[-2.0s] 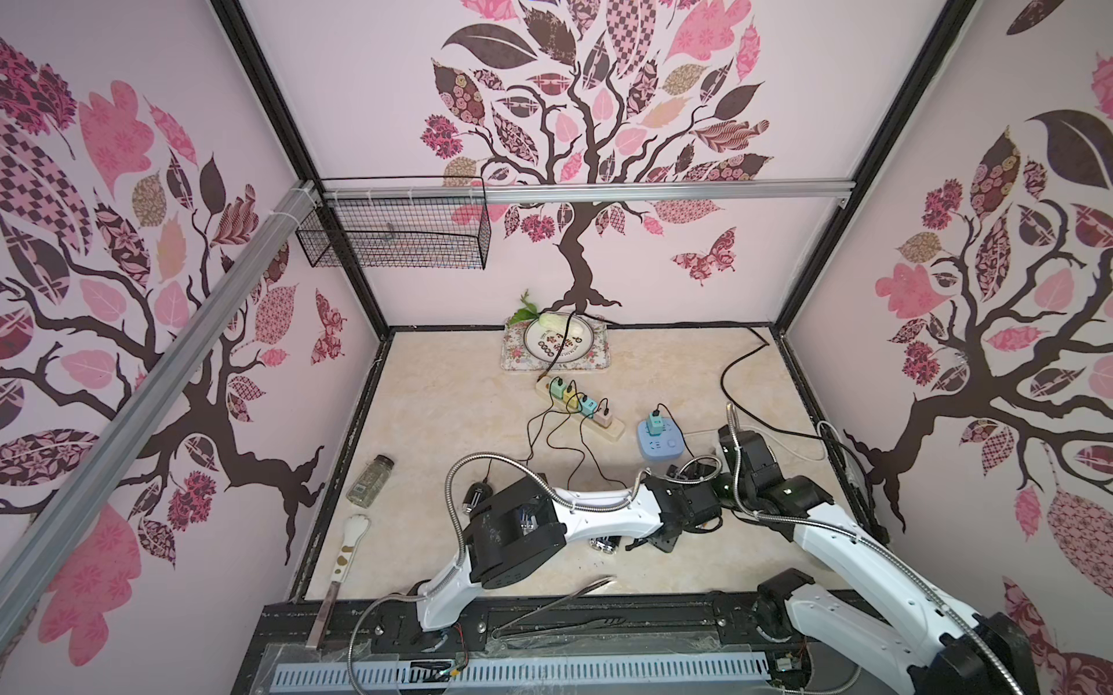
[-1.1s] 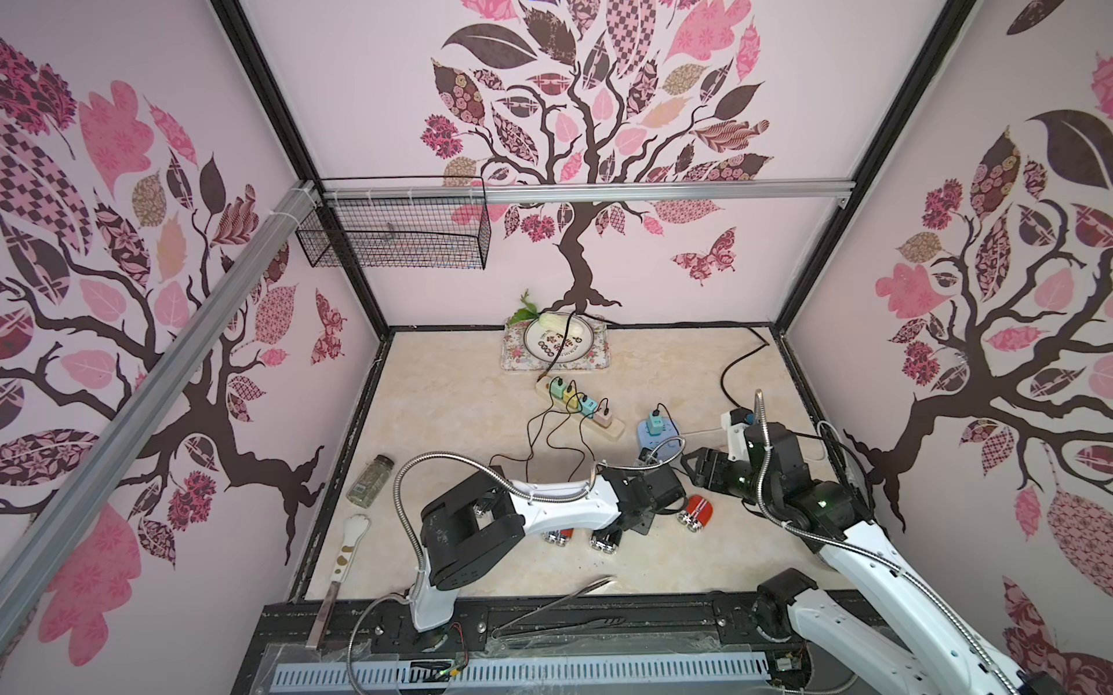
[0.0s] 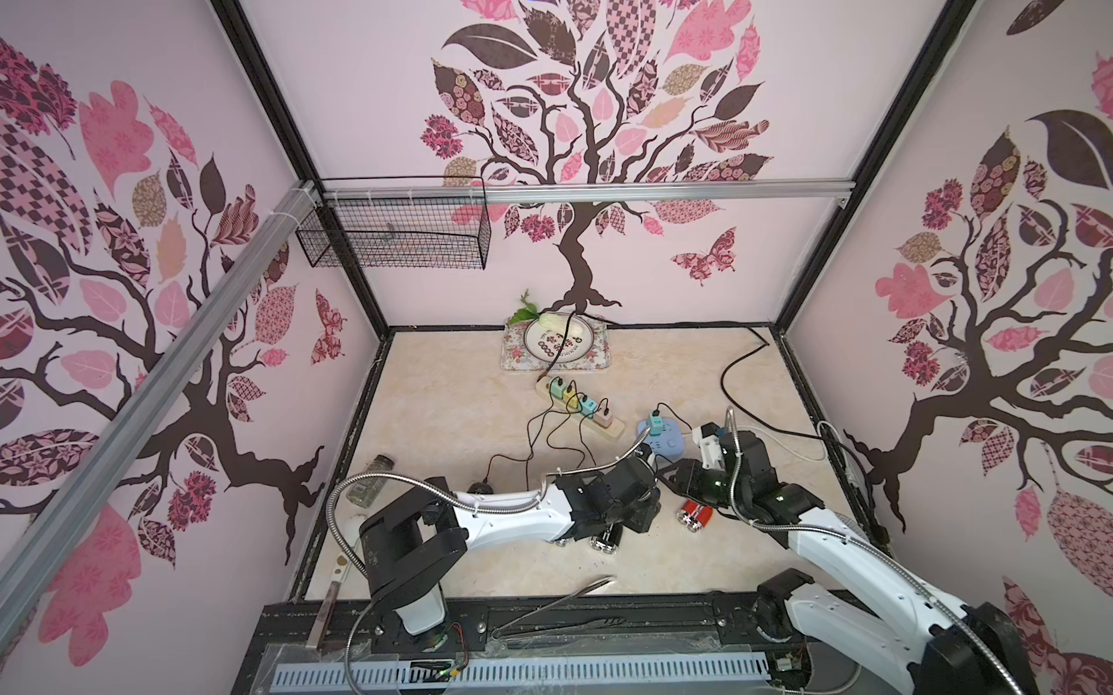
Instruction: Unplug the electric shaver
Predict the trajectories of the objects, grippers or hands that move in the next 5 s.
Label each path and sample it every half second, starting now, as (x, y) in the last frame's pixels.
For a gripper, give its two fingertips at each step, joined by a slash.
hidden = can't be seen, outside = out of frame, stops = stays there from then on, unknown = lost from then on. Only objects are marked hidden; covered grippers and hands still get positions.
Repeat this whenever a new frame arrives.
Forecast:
left gripper: (638, 495)/(659, 506) (642, 497)/(664, 507) (642, 498)/(663, 508) (642, 499)/(663, 509) (642, 498)/(663, 508) (642, 497)/(664, 507) (643, 499)/(665, 511) (644, 503)/(665, 515) (645, 506)/(666, 520) (655, 505)/(675, 521) (665, 504)/(685, 523)
right gripper: (657, 473)/(666, 487) (657, 474)/(663, 481) (656, 474)/(662, 481) (656, 474)/(661, 481) (657, 472)/(662, 479) (657, 470)/(662, 477) (659, 466)/(664, 473) (662, 461)/(666, 468) (664, 457)/(668, 464) (668, 464)/(672, 471) (672, 472)/(676, 479)

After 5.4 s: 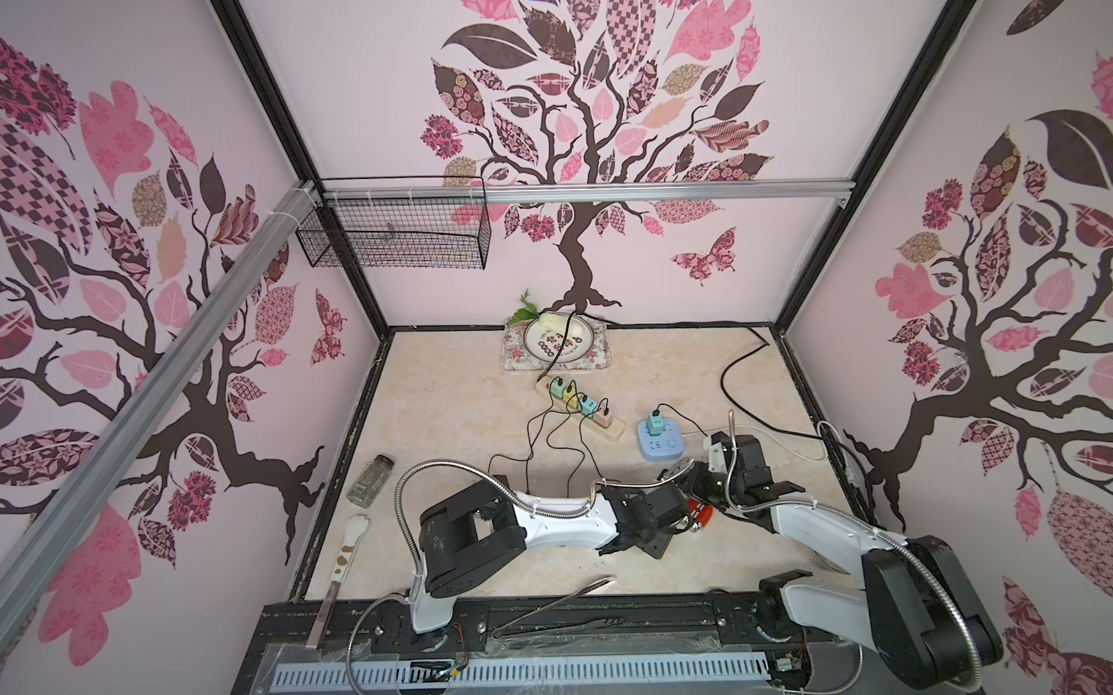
left gripper: (673, 504)/(692, 525) (679, 504)/(698, 525) (681, 504)/(699, 525) (682, 504)/(699, 525) (681, 500)/(699, 520) (675, 487)/(692, 505) (650, 443)/(658, 461) (636, 437)/(643, 458) (639, 435)/(647, 456) stops
right gripper: (675, 478)/(680, 485) (675, 478)/(681, 487) (677, 476)/(685, 488) (683, 473)/(692, 490) (684, 470)/(693, 487) (681, 464)/(690, 482) (668, 448)/(677, 465) (657, 427)/(664, 445) (655, 416)/(661, 433) stops

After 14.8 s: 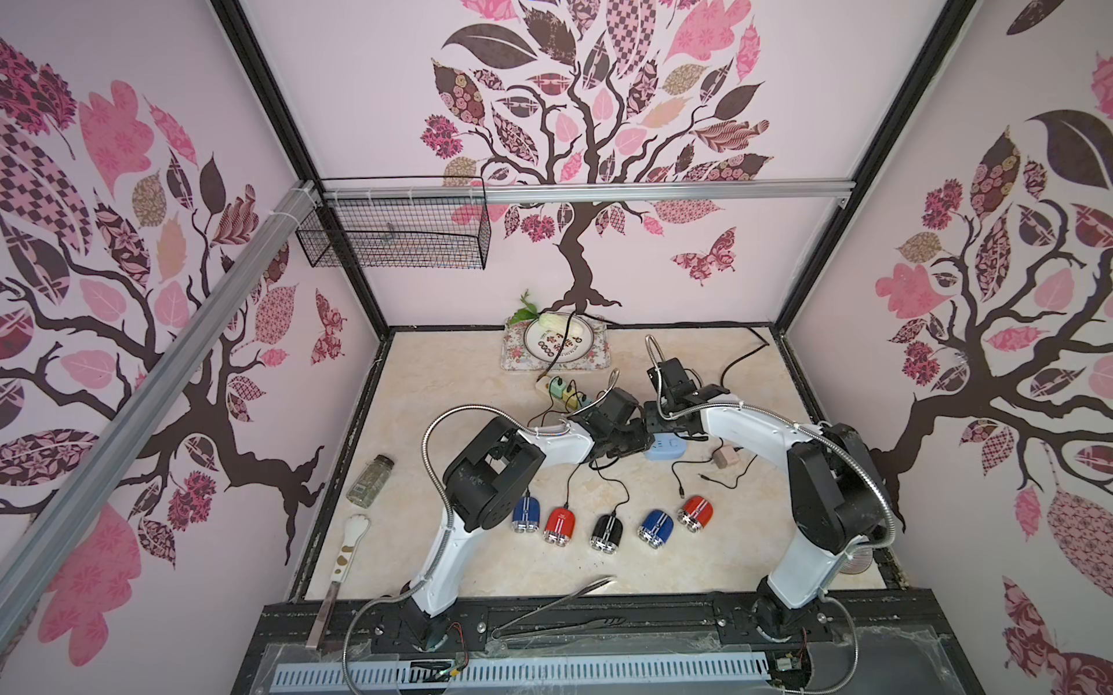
black charging cable: (699, 440) (699, 440) (702, 438) (712, 435) (721, 439) stops
left gripper: (645, 427)/(654, 445) (645, 429)/(654, 447) (645, 429)/(654, 447) (644, 428)/(652, 447) (640, 426)/(649, 448) (639, 421)/(650, 442) (636, 418)/(648, 437) (626, 419)/(638, 438) (616, 420)/(627, 440) (607, 422)/(616, 443) (611, 474)/(623, 491)
right gripper: (643, 415)/(650, 431) (643, 415)/(650, 431) (642, 412)/(649, 428) (658, 400)/(664, 414) (677, 396)/(681, 410) (674, 396)/(679, 411) (668, 398)/(675, 414) (664, 398)/(673, 414) (670, 394)/(682, 412) (676, 389)/(690, 410) (662, 404)/(673, 421)

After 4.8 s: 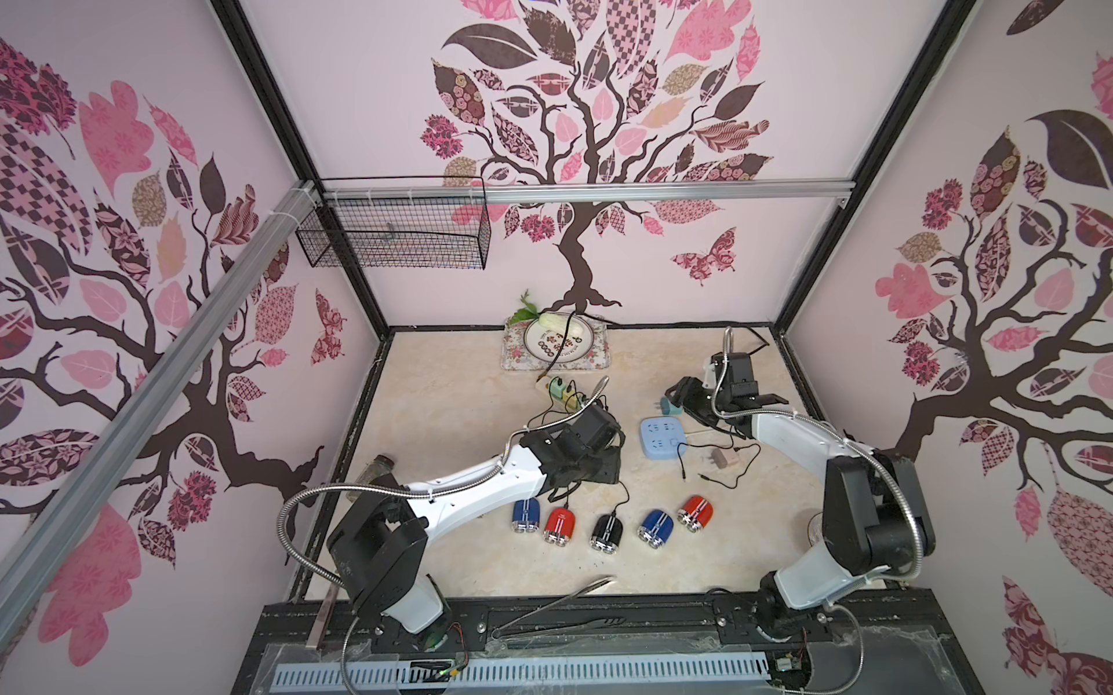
black electric shaver: (605, 532) (605, 532) hidden hidden hidden hidden hidden hidden hidden (608, 497) (607, 498)
left gripper: (616, 448)/(619, 473) (603, 513)/(630, 520) (593, 533)/(624, 539) (593, 535)/(623, 540) (595, 530)/(624, 536) (596, 518)/(623, 526) (596, 505)/(621, 512) (596, 499)/(621, 507) stops
right gripper: (666, 393)/(678, 410) (656, 420)/(664, 438) (652, 443)/(661, 460) (650, 445)/(659, 462) (649, 444)/(659, 461) (642, 447)/(652, 464) (620, 455)/(630, 471) (613, 460)/(623, 473) (611, 463)/(619, 474) stops

